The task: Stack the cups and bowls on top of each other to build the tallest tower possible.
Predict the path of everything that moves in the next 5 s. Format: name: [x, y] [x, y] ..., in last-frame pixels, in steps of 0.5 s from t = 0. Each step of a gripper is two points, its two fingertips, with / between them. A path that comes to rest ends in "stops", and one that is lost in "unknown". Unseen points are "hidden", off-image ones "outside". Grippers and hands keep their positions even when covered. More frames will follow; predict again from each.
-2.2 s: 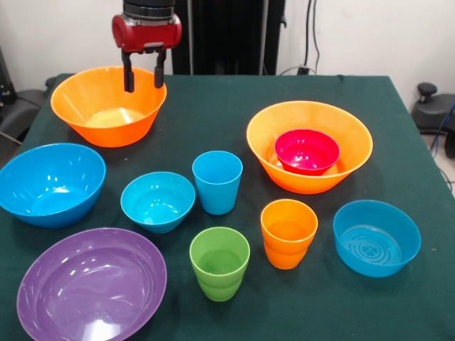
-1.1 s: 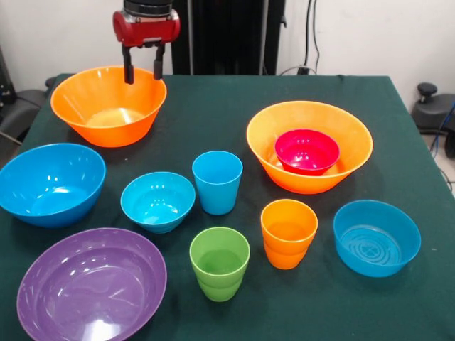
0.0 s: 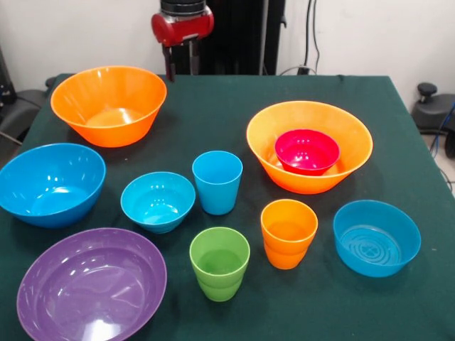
red gripper with black fingers: [171, 80]/[195, 74] [172, 80]/[195, 73] [160, 76]/[184, 70] [149, 72]/[174, 67] [147, 71]/[172, 67] [148, 72]/[172, 67] [145, 72]/[168, 68] [145, 76]/[168, 71] [151, 81]/[173, 76] [150, 82]/[172, 76] [144, 79]/[167, 75]

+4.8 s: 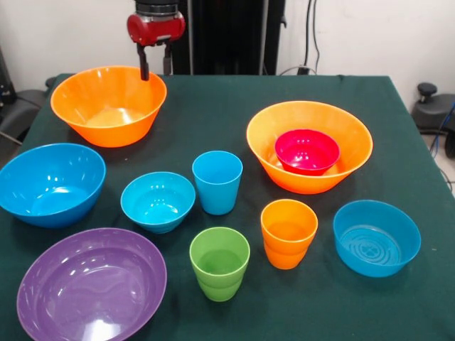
red gripper with black fingers: [145, 80]/[167, 75] [144, 79]/[166, 75] [152, 80]/[173, 76] [151, 80]/[173, 76] [146, 80]/[169, 77] [143, 82]/[167, 79] [141, 85]/[165, 82] [139, 89]/[164, 86] [136, 93]/[161, 89] [132, 97]/[157, 93] [132, 101]/[154, 98]

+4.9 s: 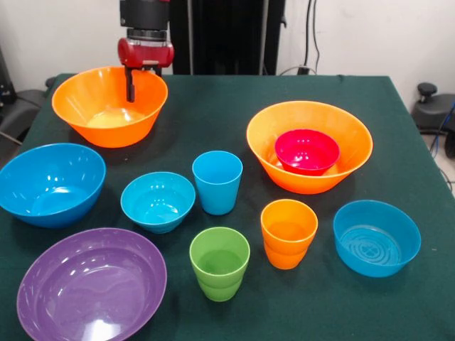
large empty orange bowl: [110, 107] [97, 104] [90, 96] [93, 46] hidden hidden hidden hidden hidden [218, 1] [221, 6]
red gripper with black fingers: [131, 101]/[156, 97] [136, 101]/[145, 99] [133, 90]/[142, 90] [141, 42]/[150, 41] outside outside outside outside outside outside outside

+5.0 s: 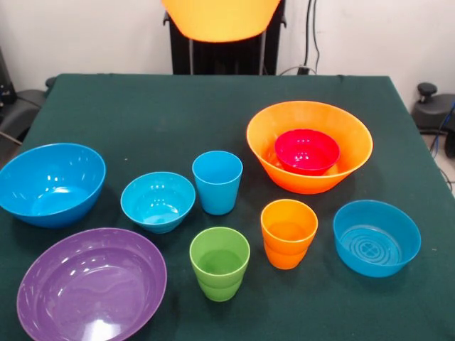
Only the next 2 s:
large empty orange bowl: [221, 6] [228, 23] [237, 38] [241, 54] [246, 71]
red gripper with black fingers: outside [272, 20]/[279, 21] [279, 36]/[287, 37] [285, 49]/[293, 51] [291, 64]/[299, 66]

